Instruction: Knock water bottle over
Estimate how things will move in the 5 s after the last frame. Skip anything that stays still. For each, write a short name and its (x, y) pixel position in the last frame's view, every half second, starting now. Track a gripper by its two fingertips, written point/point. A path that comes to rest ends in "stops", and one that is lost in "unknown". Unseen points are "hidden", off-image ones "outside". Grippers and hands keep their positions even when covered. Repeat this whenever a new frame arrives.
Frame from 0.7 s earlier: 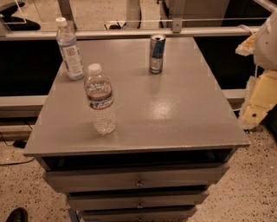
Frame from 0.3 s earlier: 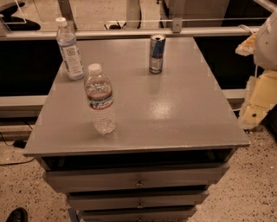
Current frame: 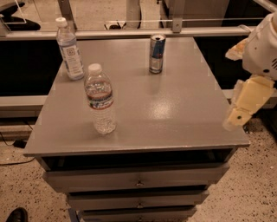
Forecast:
clear water bottle with red-edged label: (100, 101) (100, 101) (100, 101) (100, 101) (100, 101) (100, 100) (102, 97) (110, 91) (126, 78) (132, 91) (136, 101)
robot gripper with yellow fingers: (229, 126)/(227, 55) (181, 121)/(189, 59) (141, 115)/(155, 61) (117, 118)/(136, 68) (98, 119)/(118, 74) (85, 113)/(102, 81) (87, 105)/(98, 85) (97, 98)/(104, 82) (115, 88)/(120, 71) (126, 105)/(125, 82) (132, 116)/(128, 92)

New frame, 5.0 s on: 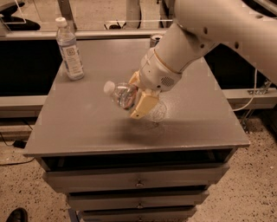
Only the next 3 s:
robot gripper with yellow fingers: (132, 116)/(128, 92) (130, 117)/(125, 94) (127, 118)/(124, 97) (126, 119)/(125, 99) (128, 126)/(126, 95) (131, 132)/(130, 88) (136, 130)/(135, 85)

